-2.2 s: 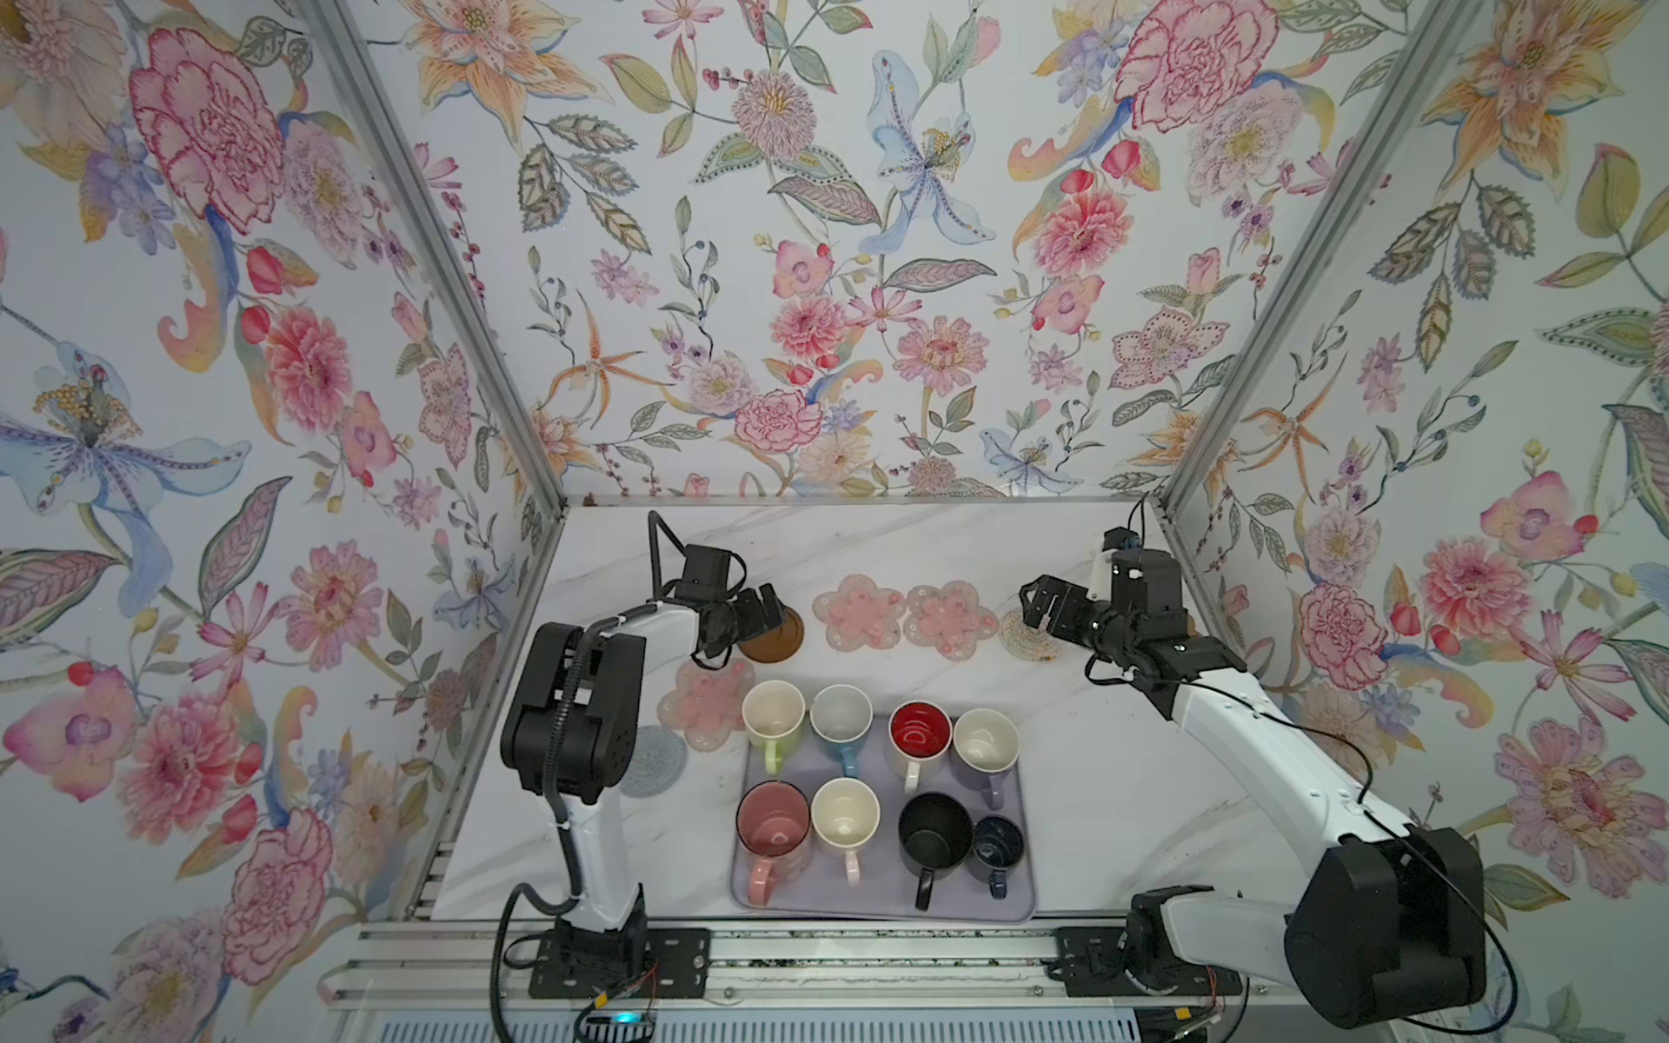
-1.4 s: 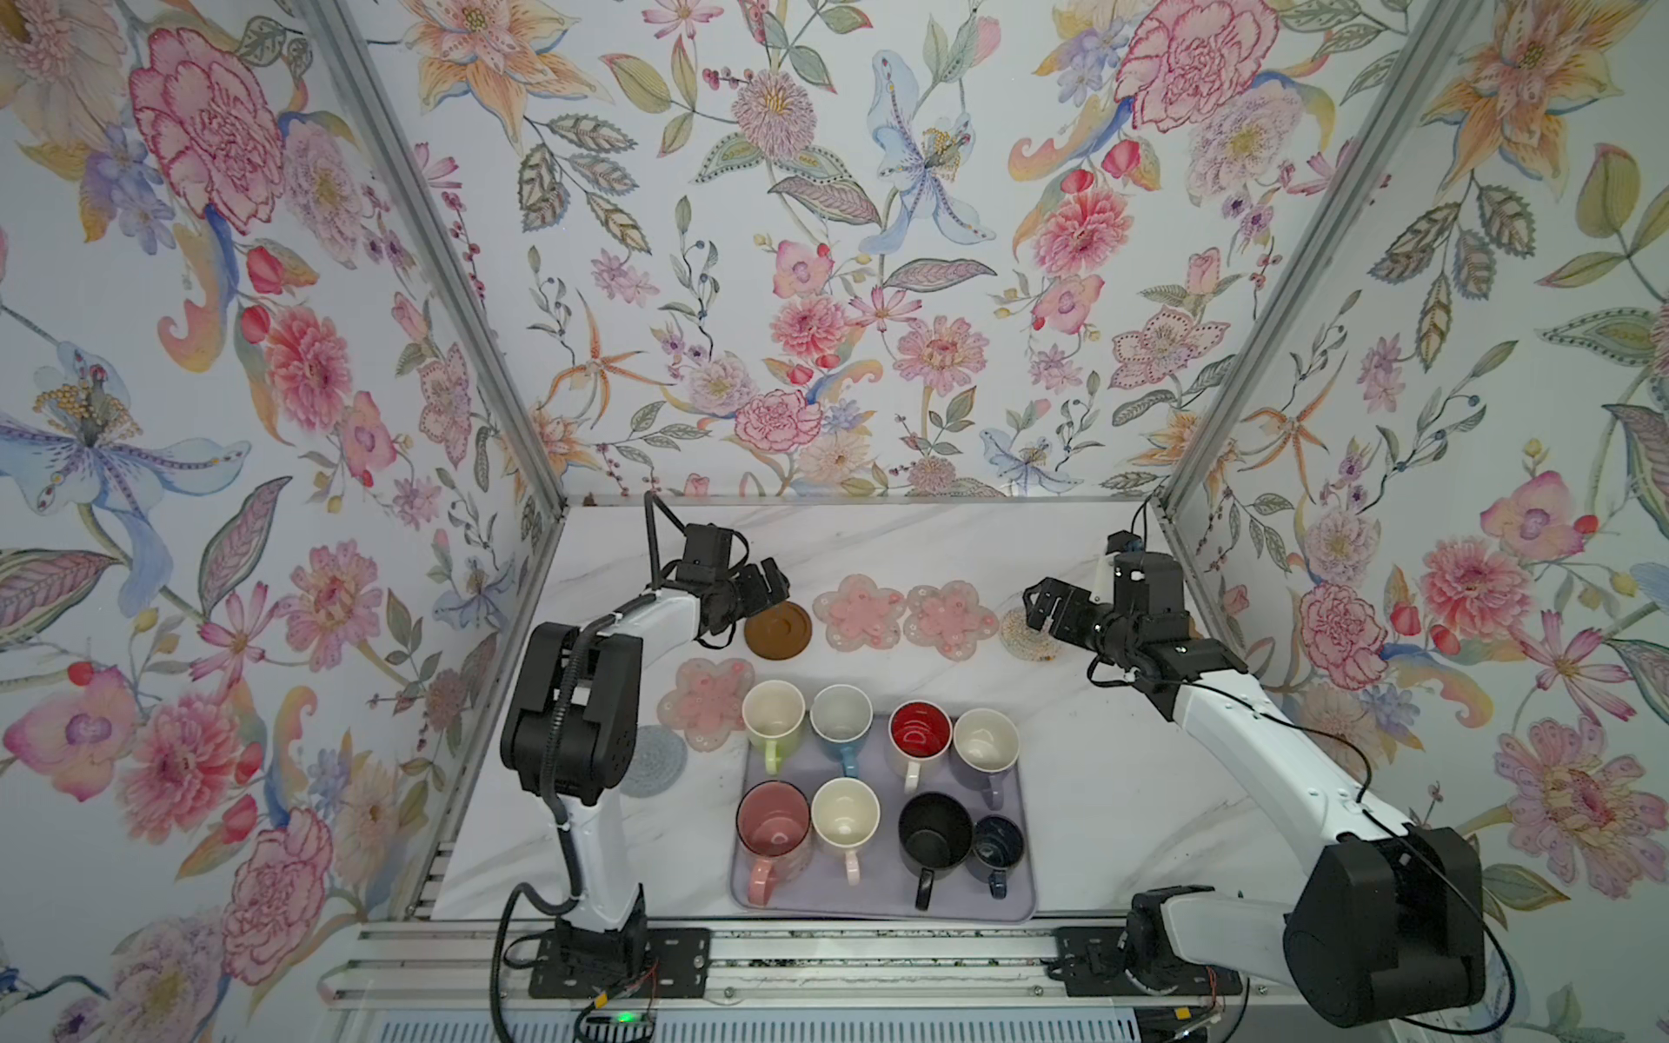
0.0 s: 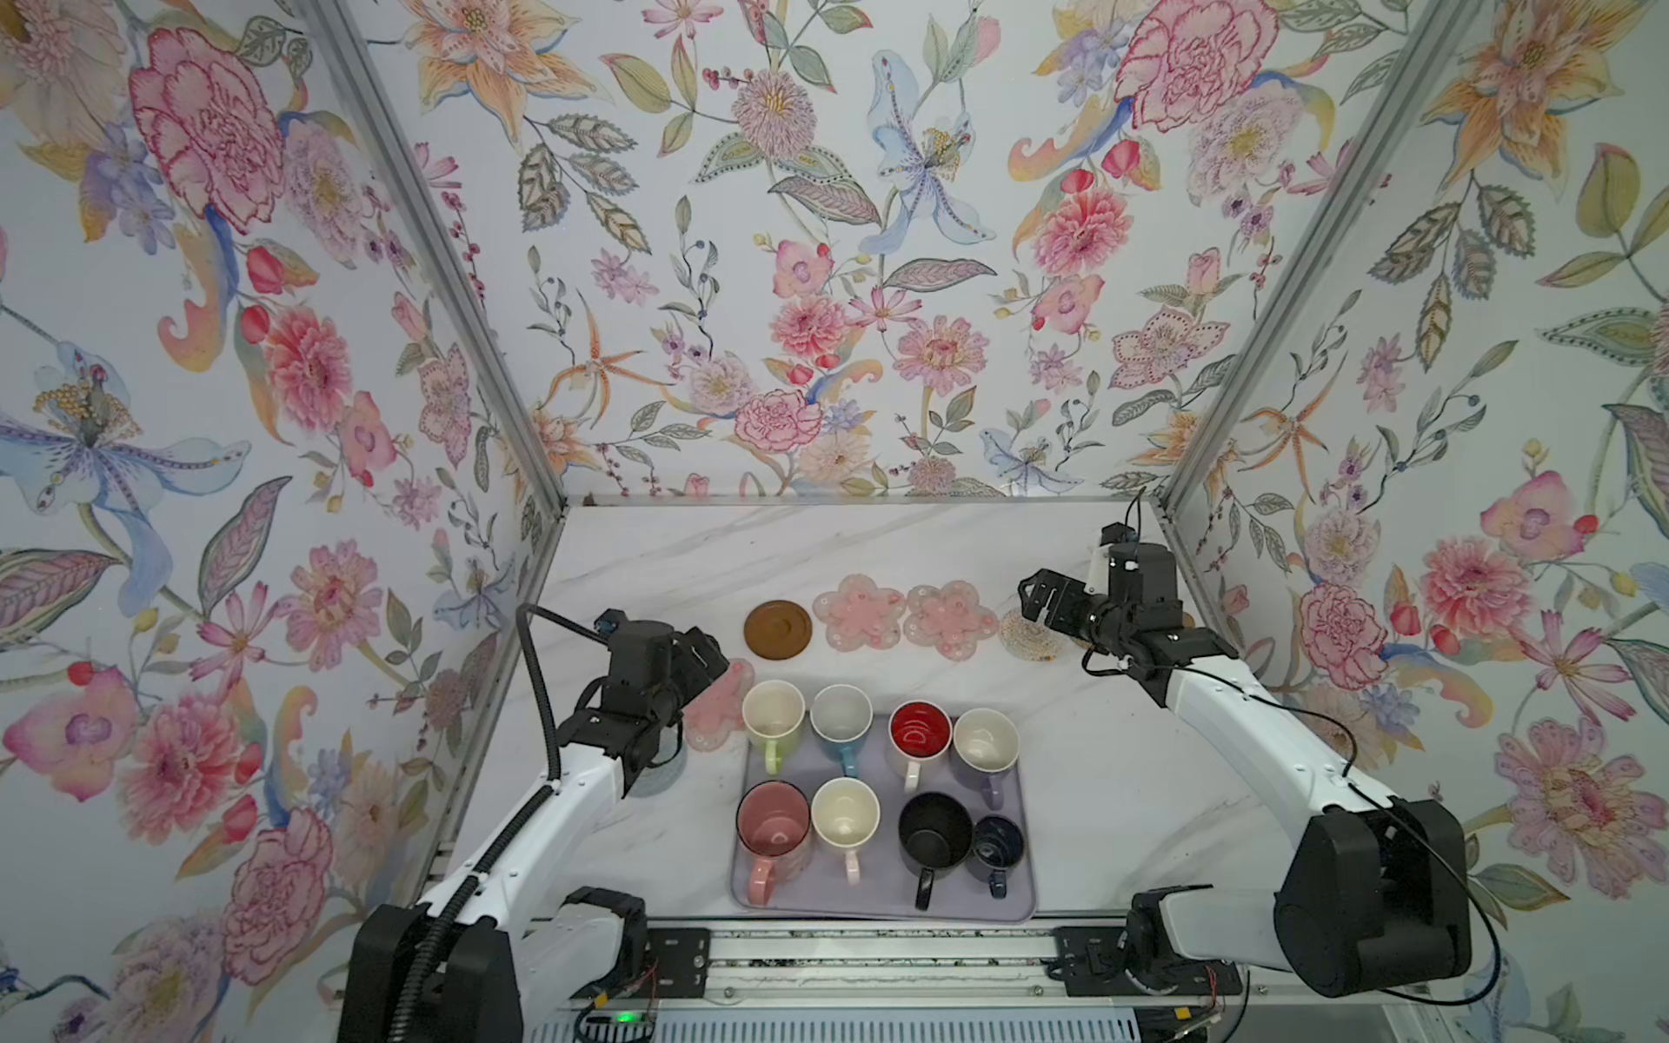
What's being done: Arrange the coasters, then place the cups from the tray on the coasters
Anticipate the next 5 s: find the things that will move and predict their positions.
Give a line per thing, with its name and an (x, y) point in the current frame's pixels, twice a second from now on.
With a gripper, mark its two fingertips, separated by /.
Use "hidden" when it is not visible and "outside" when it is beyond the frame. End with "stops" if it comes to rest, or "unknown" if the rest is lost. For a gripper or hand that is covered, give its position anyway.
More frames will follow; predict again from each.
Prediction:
left gripper: (728, 668)/(701, 634) (732, 670)/(708, 640) (736, 655)/(714, 631) (738, 637)/(717, 615) (738, 631)/(717, 607) (737, 626)/(716, 603) (734, 621)/(714, 596) (732, 616)/(711, 590) (724, 630)/(701, 602) (719, 669)/(694, 641) (728, 689)/(707, 668)

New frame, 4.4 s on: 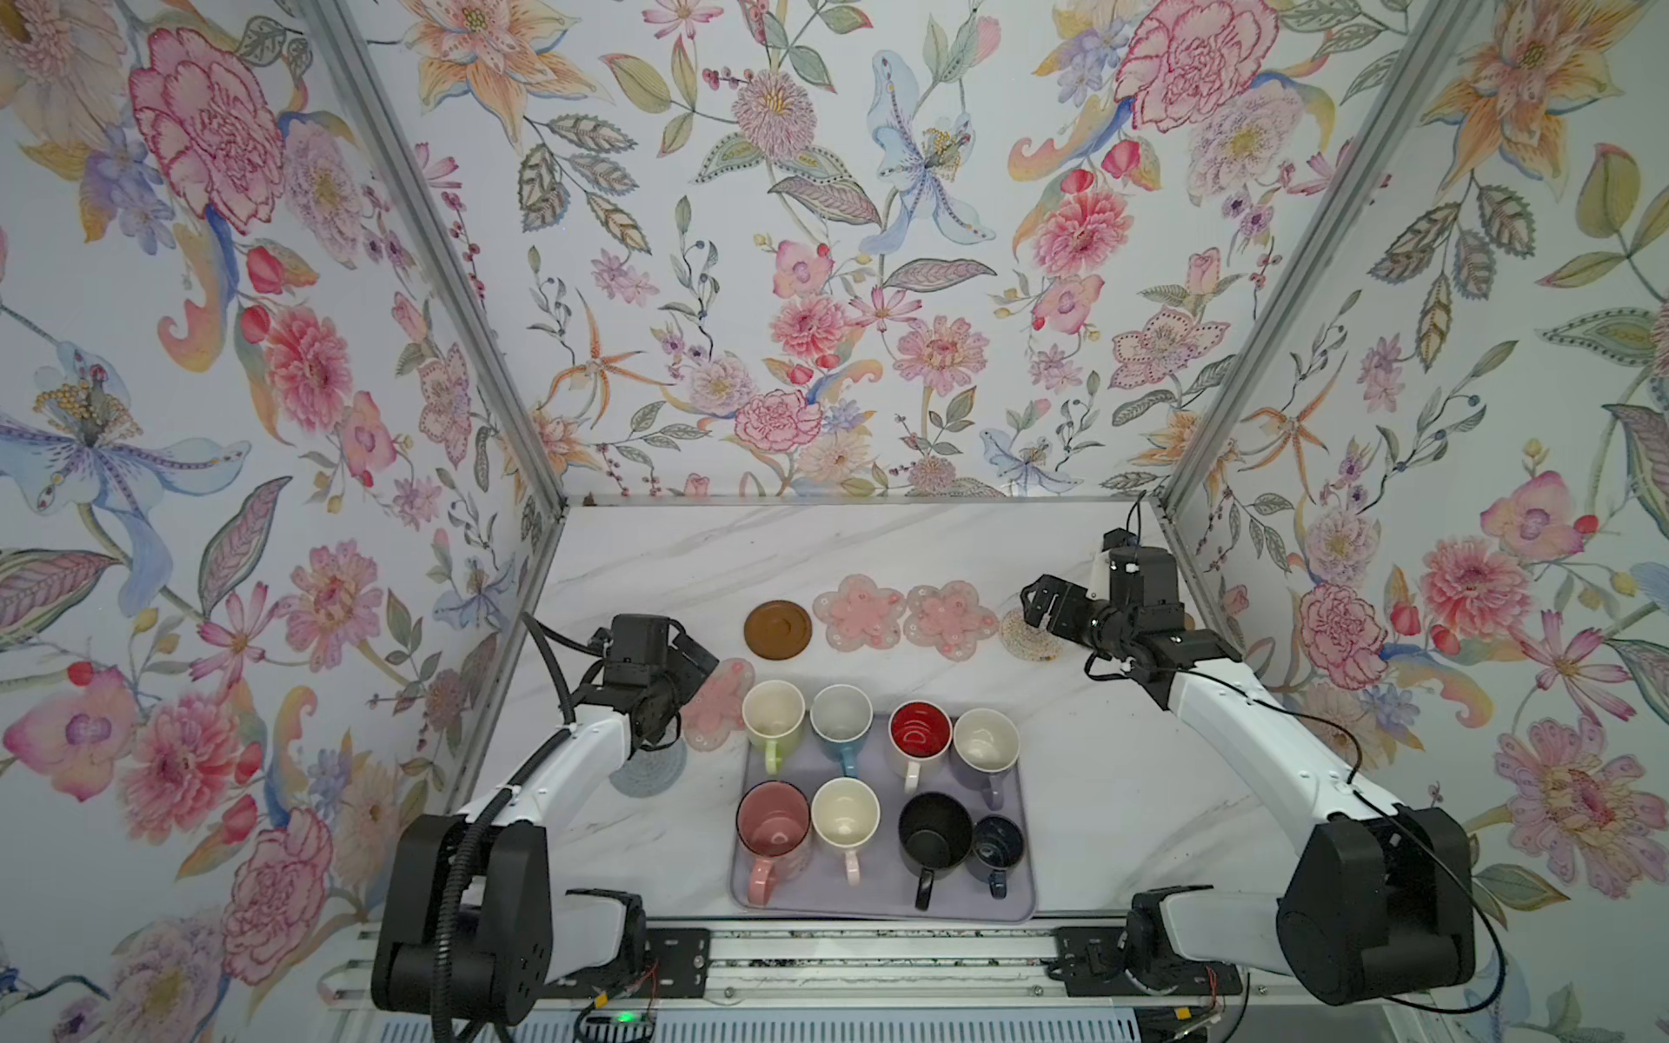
left gripper: (717, 665)/(691, 636) (726, 685)/(704, 662) (733, 702)/(715, 683) (735, 703)/(717, 685) (735, 704)/(717, 686) (735, 704)/(717, 686) (732, 696)/(716, 676) (722, 678)/(704, 659) (721, 681)/(701, 663) (727, 699)/(710, 682) (726, 709)/(712, 694)

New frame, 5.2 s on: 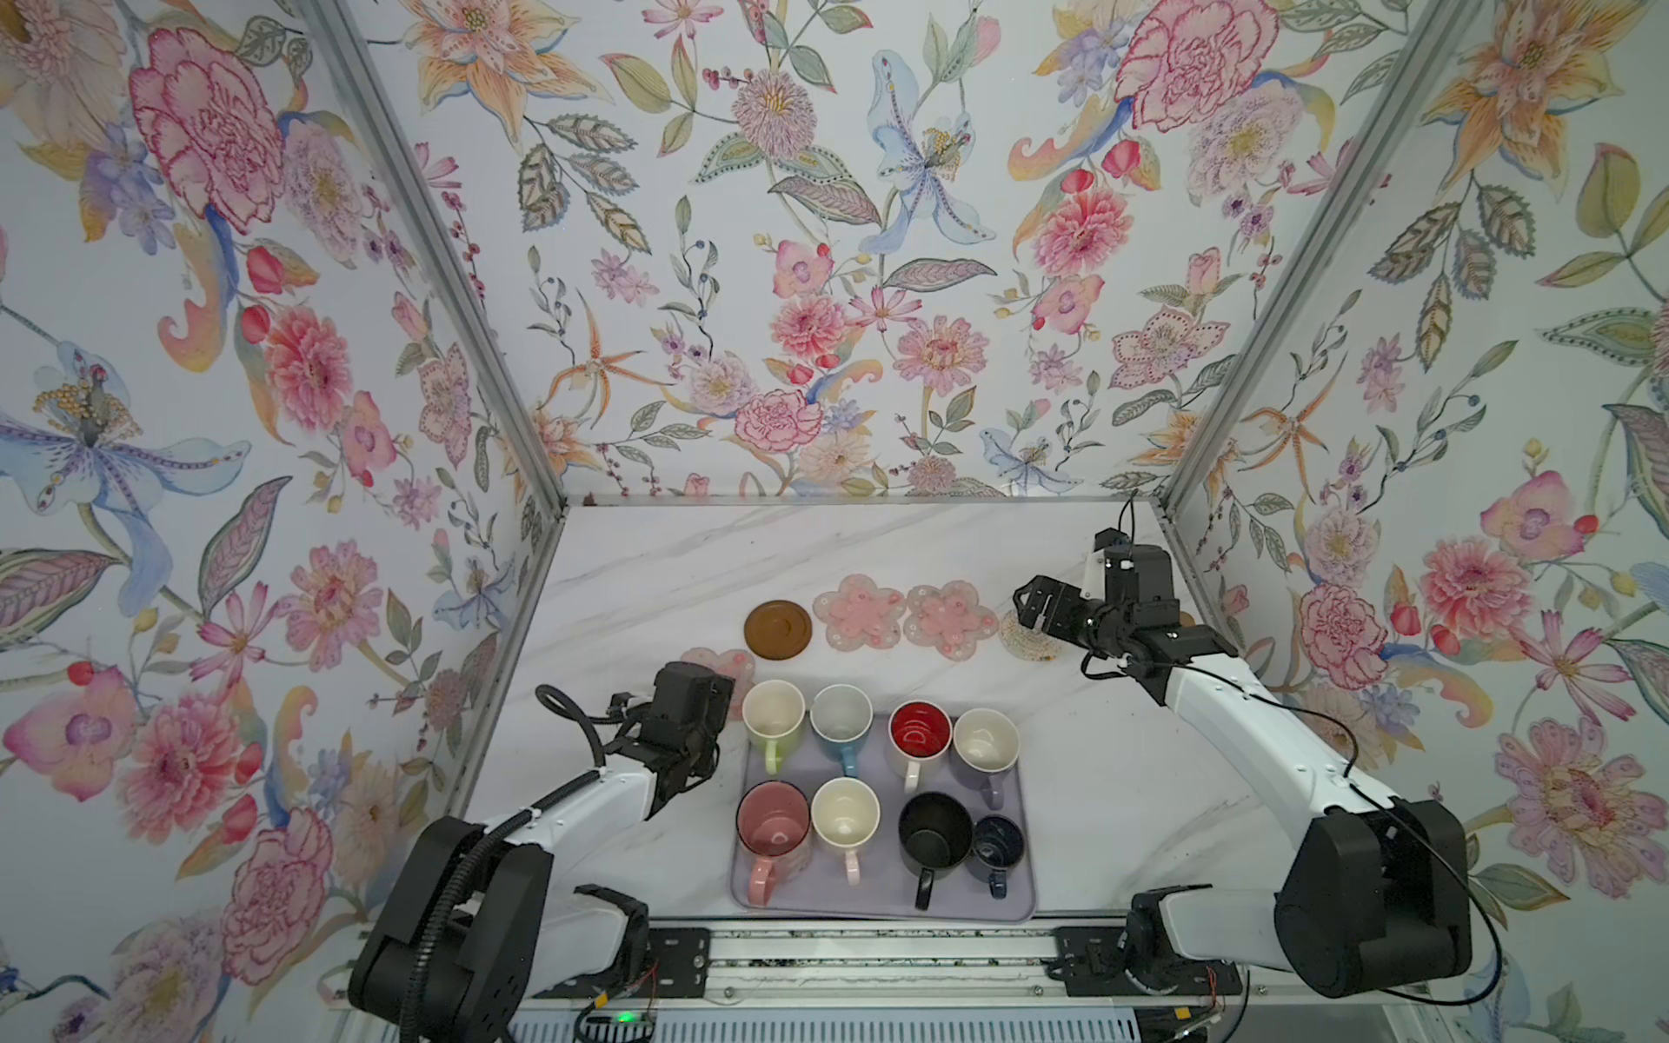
pink flower coaster: (709, 688) (712, 673) (714, 673) (714, 671) (713, 662) (712, 651) (712, 644) (712, 643) (712, 642) (712, 638) (711, 627)
left gripper: (722, 709)/(709, 694) (696, 688)/(683, 673) (717, 675)/(701, 660) (723, 679)/(708, 663) (715, 662)/(700, 647) (699, 638)/(684, 623) (699, 618)/(678, 602) (733, 641)/(712, 623) (747, 652)/(726, 636) (749, 648)/(728, 633) (741, 633)/(720, 617)

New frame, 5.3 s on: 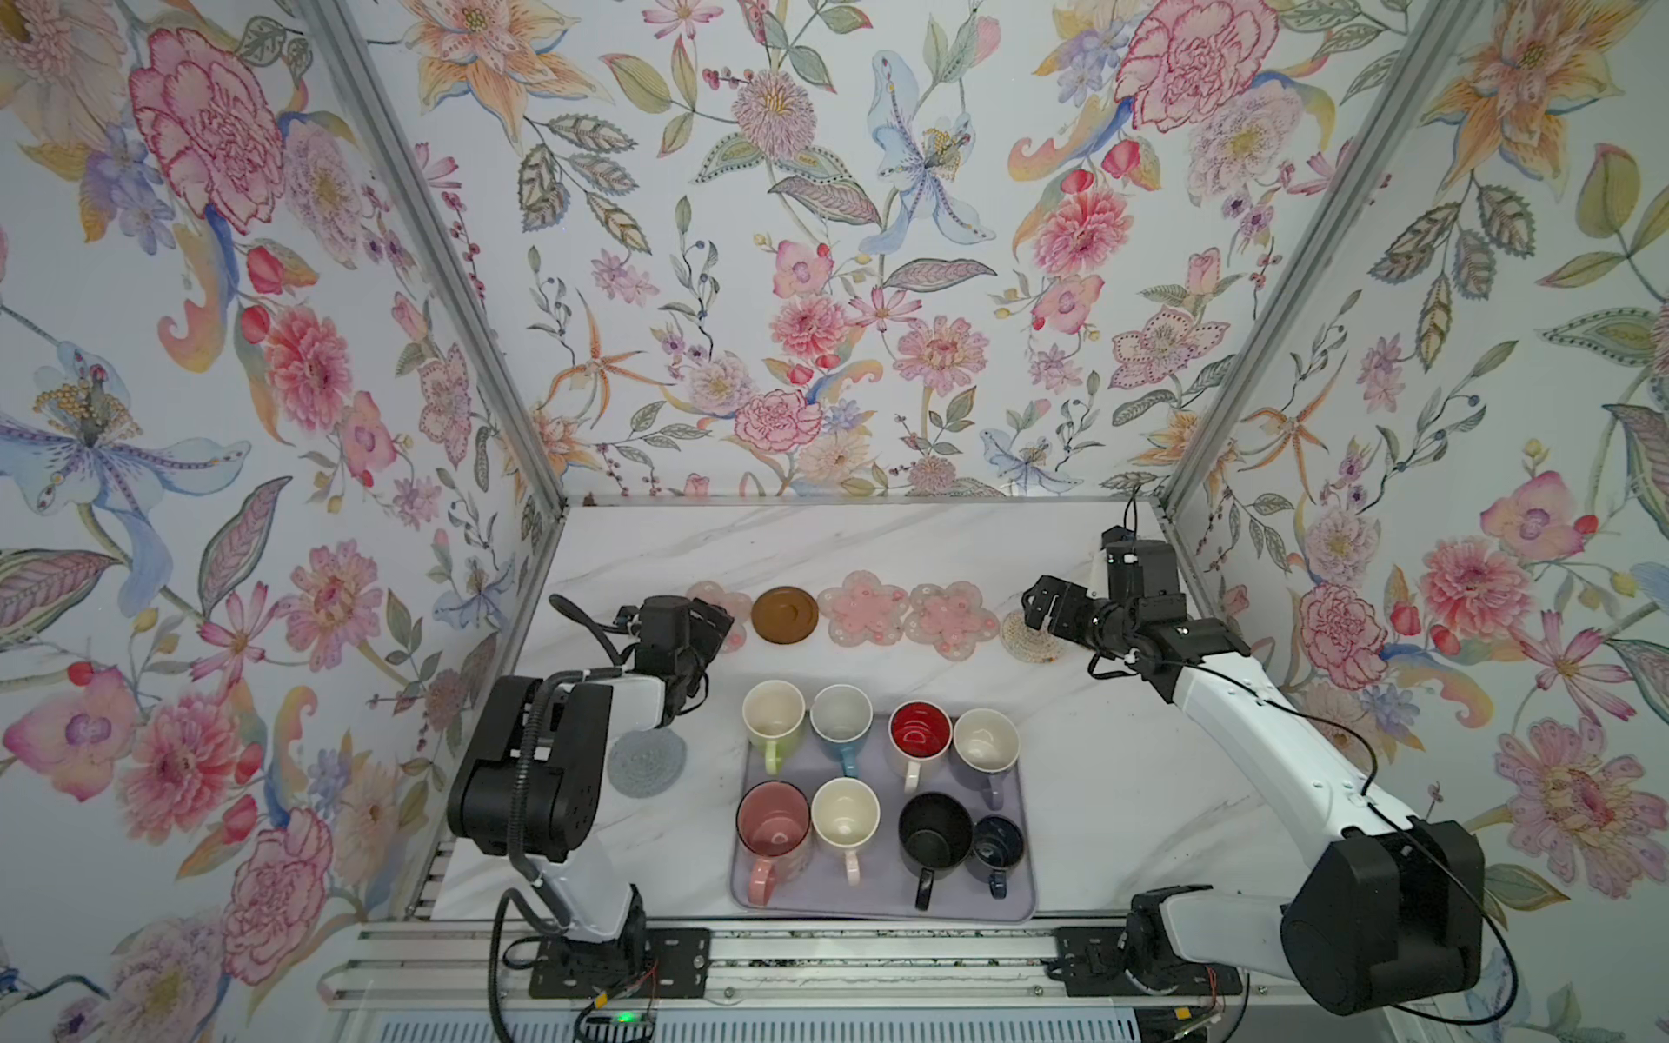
round grey-blue coaster: (647, 759) (647, 759) (647, 759) (647, 759) (647, 759) (642, 741) (628, 703) (613, 654) (617, 618) stops
left gripper: (733, 623)/(712, 608) (728, 619)/(708, 601) (700, 624)/(673, 596) (696, 685)/(669, 655) (700, 723)/(676, 695) (695, 705)/(671, 680) (677, 666)/(654, 643) (658, 620)/(637, 600) (661, 585)/(639, 566) (665, 577)/(642, 555) (666, 581)/(642, 551)

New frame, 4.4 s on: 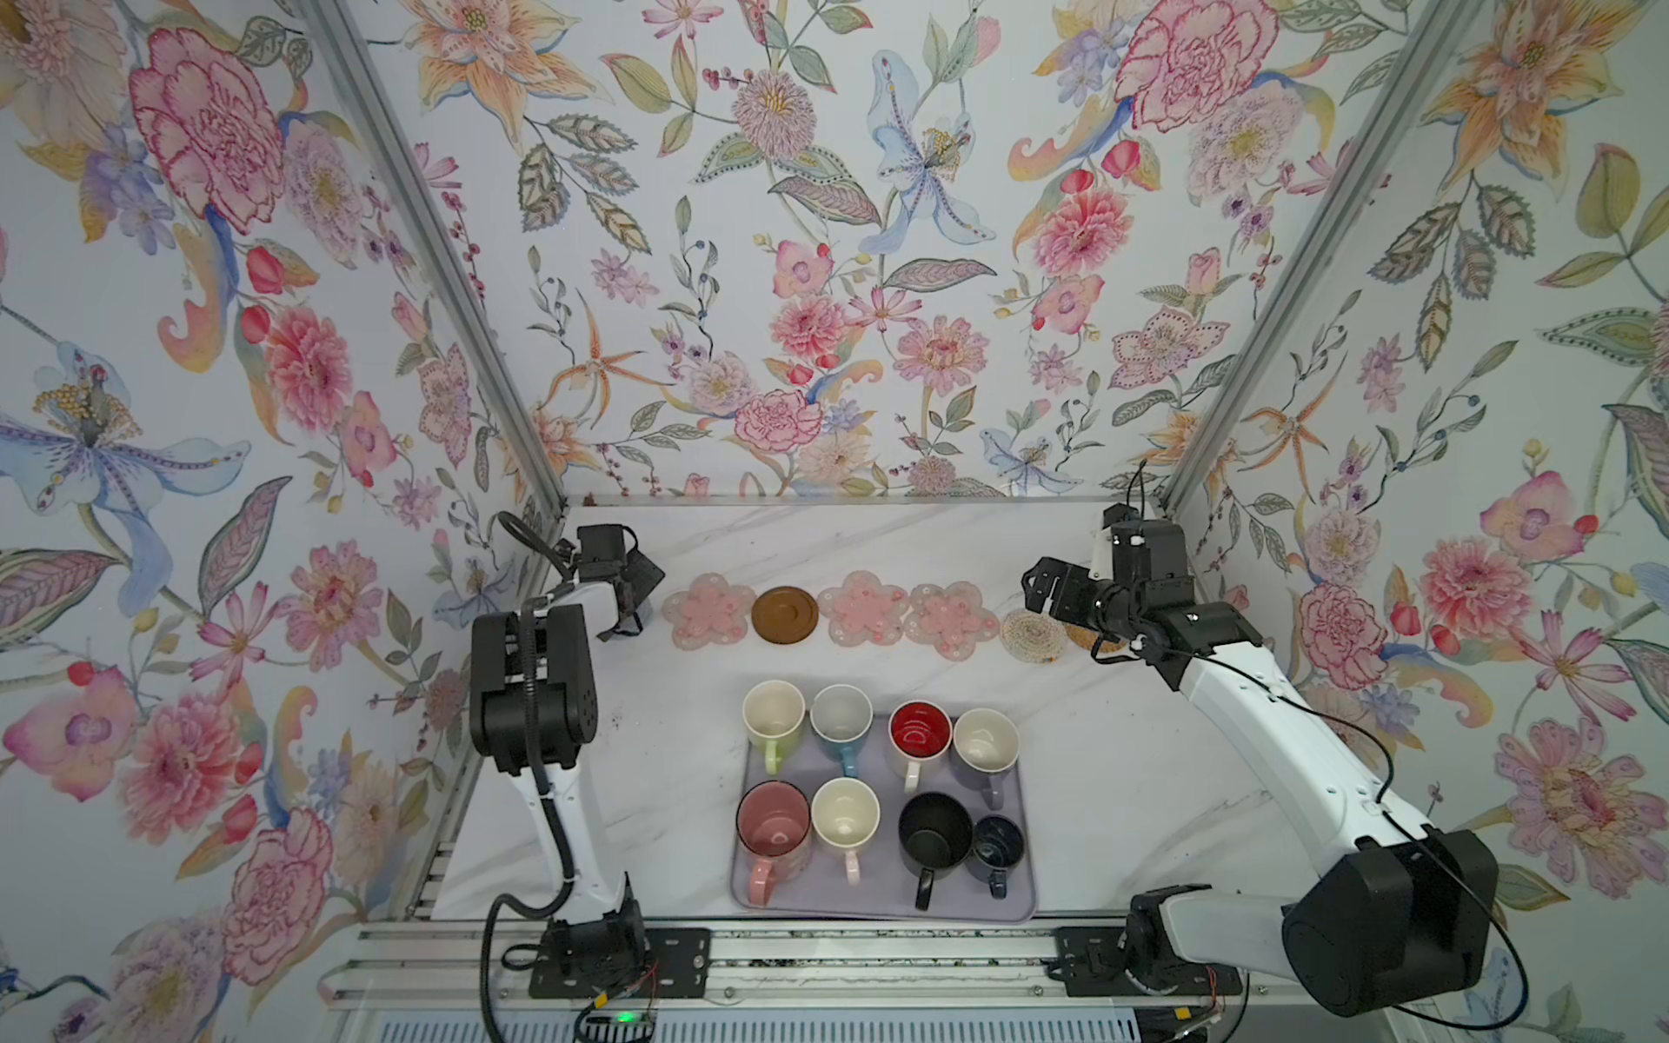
left gripper: (665, 576)/(642, 555) (666, 581)/(642, 552) (667, 585)/(642, 549) (683, 588)/(667, 546) (690, 596)/(680, 550) (684, 606)/(672, 555) stops
right gripper: (1022, 571)/(1027, 608) (1026, 575)/(1030, 613) (1029, 580)/(1032, 618) (1032, 605)/(1034, 646) (1016, 686)/(1020, 730) (990, 790)/(996, 834) (981, 853)/(992, 893) (976, 876)/(998, 894) (984, 881)/(1003, 886) (990, 877)/(1007, 880) (995, 872)/(1011, 875)

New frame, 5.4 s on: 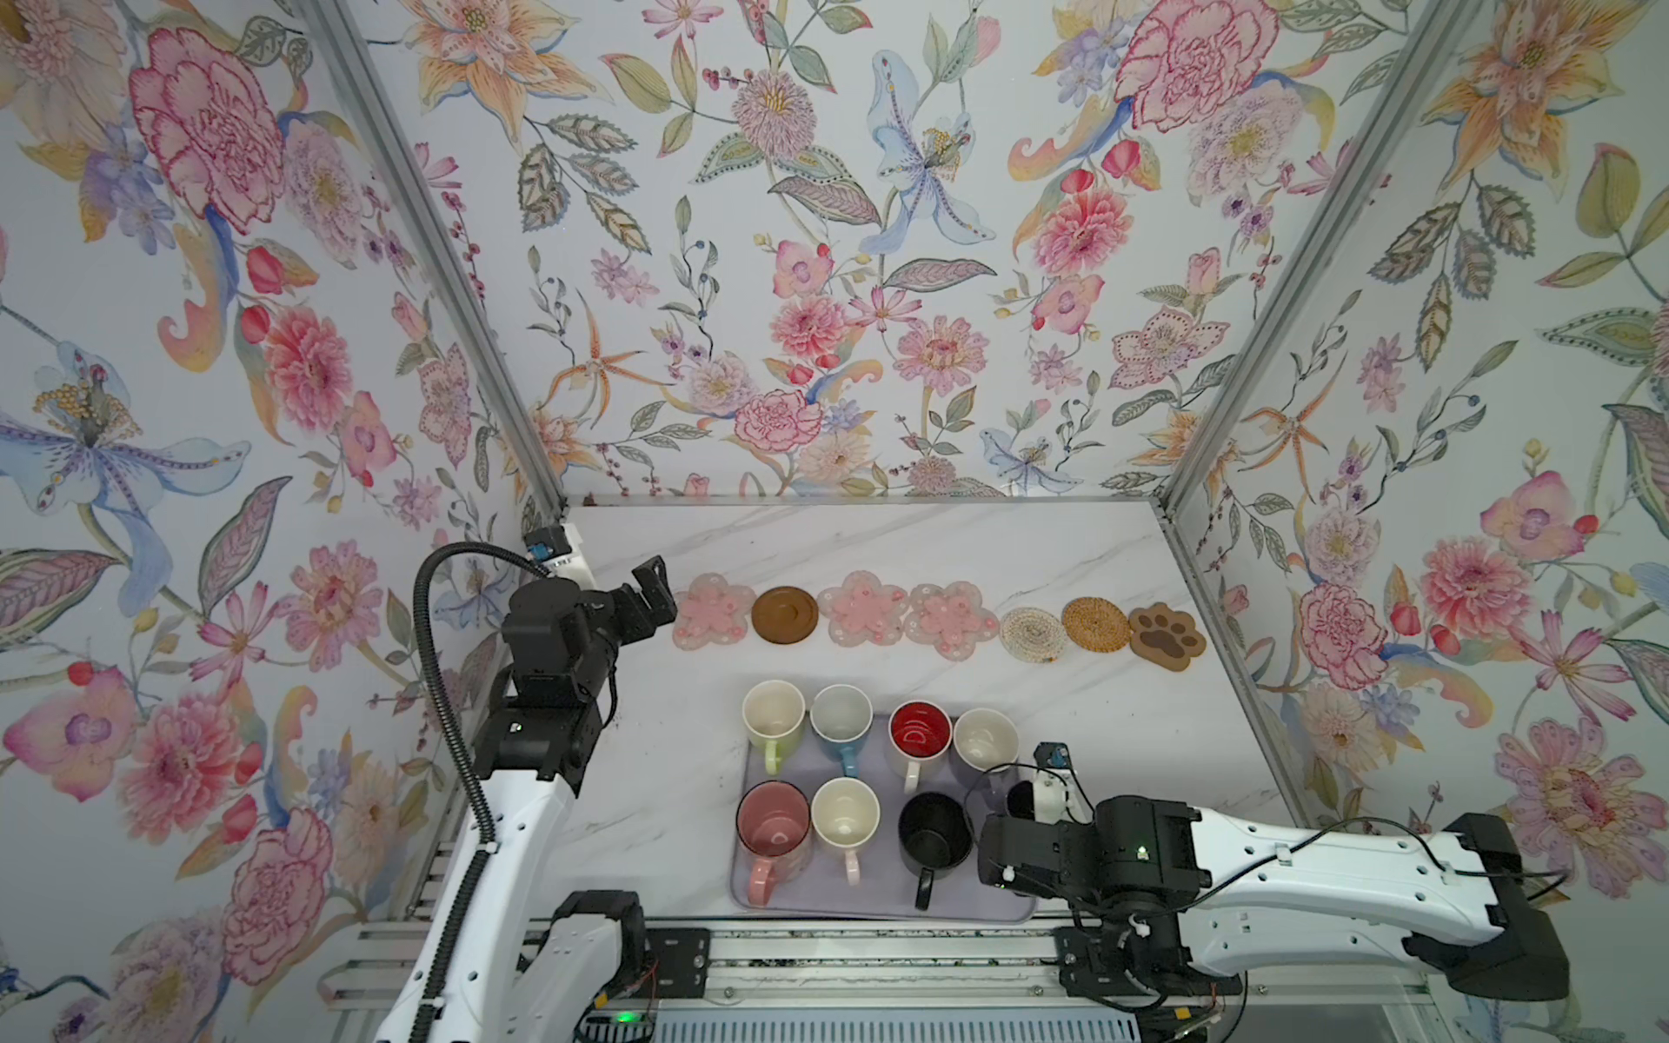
small dark blue cup: (1030, 811) (1088, 733) (1137, 662) (1159, 625) (1171, 613) (1175, 615) (1174, 619) (1173, 621) (1173, 621) hidden hidden
right gripper: (1014, 842)/(1030, 845) (1075, 759)/(1090, 764) (1127, 683)/(1142, 688) (1150, 642)/(1164, 649) (1165, 628)/(1178, 636) (1170, 630)/(1183, 638) (1169, 633)/(1182, 640) (1167, 630)/(1181, 642) (1166, 623)/(1181, 644) (1124, 610)/(1128, 644) (1082, 597)/(1075, 644)

